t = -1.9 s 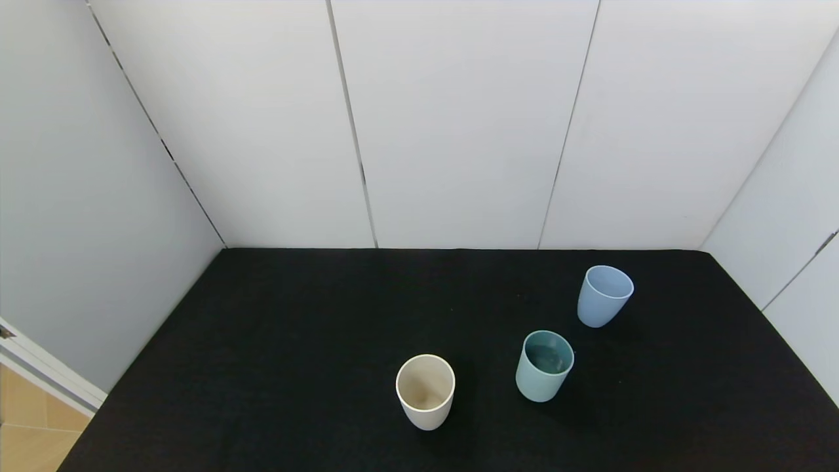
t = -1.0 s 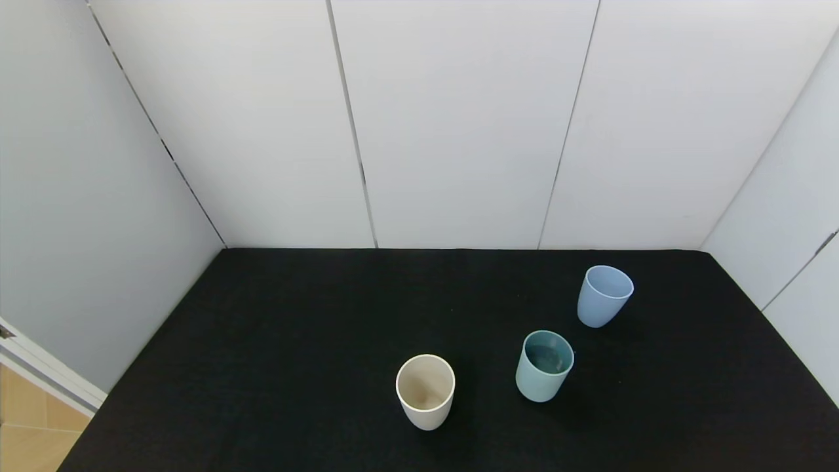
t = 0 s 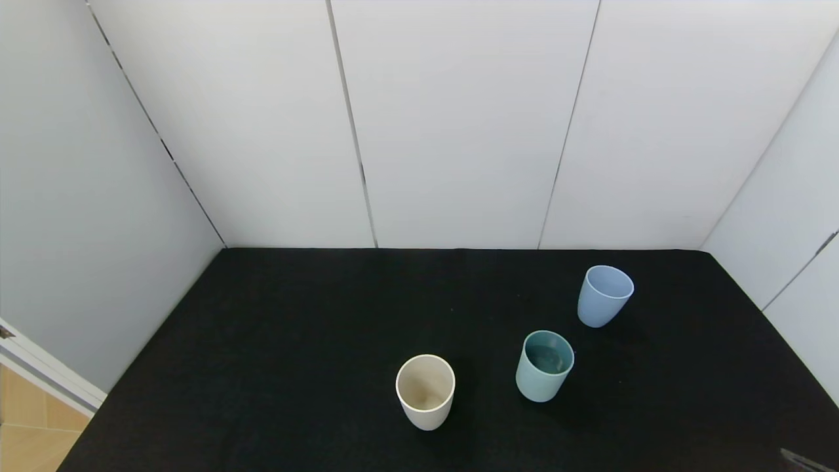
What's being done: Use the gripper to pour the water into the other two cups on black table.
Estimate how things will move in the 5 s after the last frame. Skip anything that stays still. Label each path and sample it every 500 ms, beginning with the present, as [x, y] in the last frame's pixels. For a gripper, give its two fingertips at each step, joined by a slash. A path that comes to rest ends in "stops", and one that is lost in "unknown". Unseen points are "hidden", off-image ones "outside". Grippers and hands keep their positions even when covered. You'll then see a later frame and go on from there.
robot's right gripper: [798, 462]/outside [716, 445]/[777, 416] [655, 431]/[712, 401] [592, 423]/[645, 393] [557, 421]/[608, 390] [540, 407]/[590, 380] [530, 394]/[579, 370] [520, 387]/[569, 364] [515, 378]/[563, 357] [514, 372]/[562, 351] [514, 368]/[562, 348]

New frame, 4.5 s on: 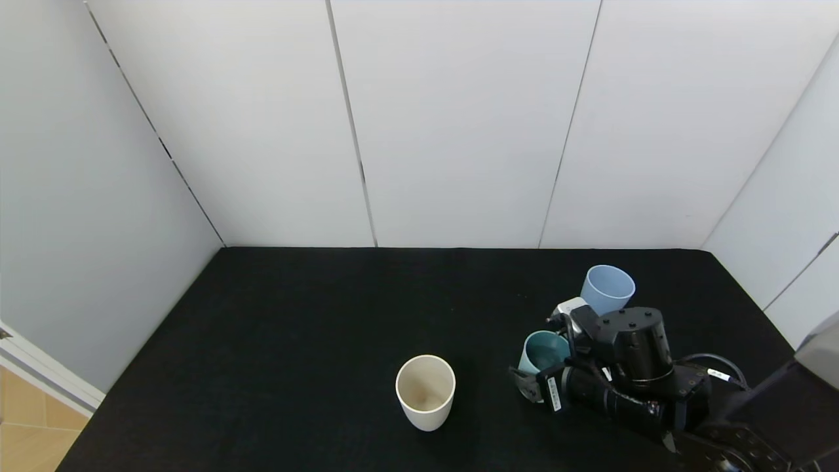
teal cup: [544, 366] [545, 365] [545, 365] [569, 355] [608, 338] [646, 322] [692, 292] [684, 288] [680, 285] [676, 279] [672, 274]
robot's right gripper: [514, 371]/[562, 351] [514, 368]/[562, 348] [522, 362]/[556, 348] [528, 359]/[563, 345] [558, 337]/[595, 326] [615, 318]/[655, 306] [660, 287]/[705, 275] [655, 286]/[697, 272] [652, 284]/[690, 267] [649, 284]/[684, 264] [646, 280]/[678, 256]

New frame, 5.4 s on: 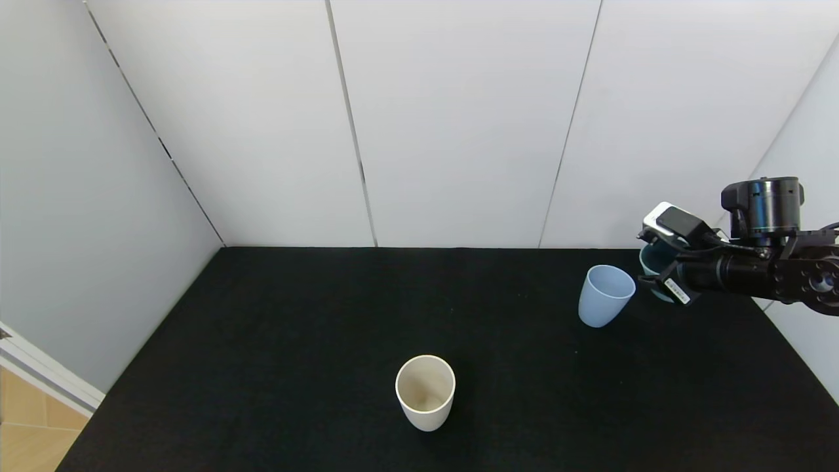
teal cup: [669, 270] [667, 265] [665, 260] [663, 256] [660, 254] [661, 253] [661, 252] [661, 251] [660, 250] [658, 249] [603, 239]
robot's right gripper: [646, 277]/[676, 250] [645, 277]/[671, 246] [651, 274]/[673, 240] [647, 266]/[668, 231] [647, 264]/[665, 228] [650, 263]/[667, 226] [651, 263]/[666, 225] [651, 262]/[666, 224] [651, 272]/[669, 236] [636, 260]/[664, 230] [592, 240]/[624, 212]

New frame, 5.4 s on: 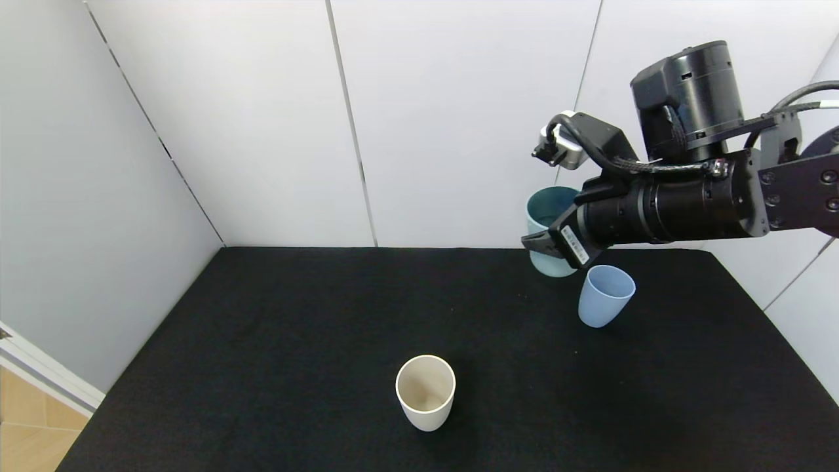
teal cup: [556, 231] [505, 260] [488, 298] [488, 321] [487, 329] [484, 333] hidden hidden hidden hidden [485, 337]
robot's right gripper: [525, 240]/[559, 209] [477, 271]/[512, 231] [467, 324]/[499, 278] [477, 330]/[503, 282] [475, 340]/[495, 290] [464, 356]/[482, 303] [461, 364]/[473, 310] [463, 362]/[471, 309] [466, 359]/[472, 305] [462, 357]/[466, 304] [462, 358]/[464, 305]

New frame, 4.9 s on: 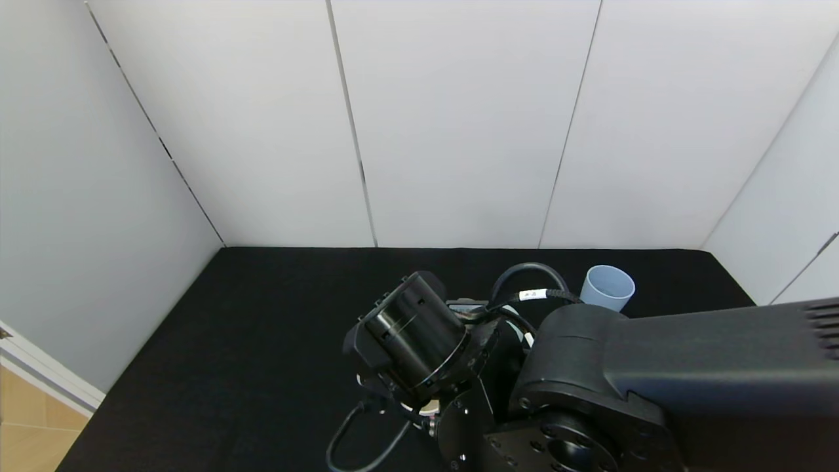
teal cup: [485, 337] [488, 334] [487, 334] [487, 330] [487, 329] [486, 328] [485, 328] [480, 329] hidden hidden [593, 249]
robot's right gripper: [461, 359]/[463, 306] [466, 352]/[465, 300] [466, 353]/[463, 300] [469, 347]/[464, 295] [467, 349]/[460, 296] [469, 347]/[461, 295] [468, 348]/[458, 295] [457, 350]/[454, 296] [447, 343]/[462, 287] [482, 306]/[520, 255] [563, 259]/[613, 224]

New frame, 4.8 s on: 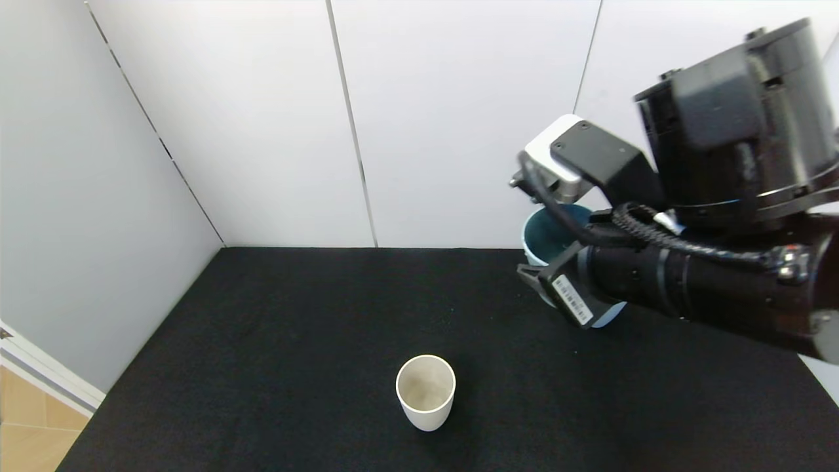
teal cup: [562, 256] [636, 242] [661, 260] [633, 290] [604, 320] [581, 349] [577, 364] stops
robot's right gripper: [526, 269]/[575, 228] [597, 244]/[647, 218] [625, 256]/[670, 243] [594, 282]/[633, 271] [571, 324]/[607, 311] [556, 349]/[590, 335] [553, 363]/[586, 348] [549, 365]/[590, 347] [548, 361]/[593, 340] [562, 349]/[612, 326] [625, 348]/[686, 323]

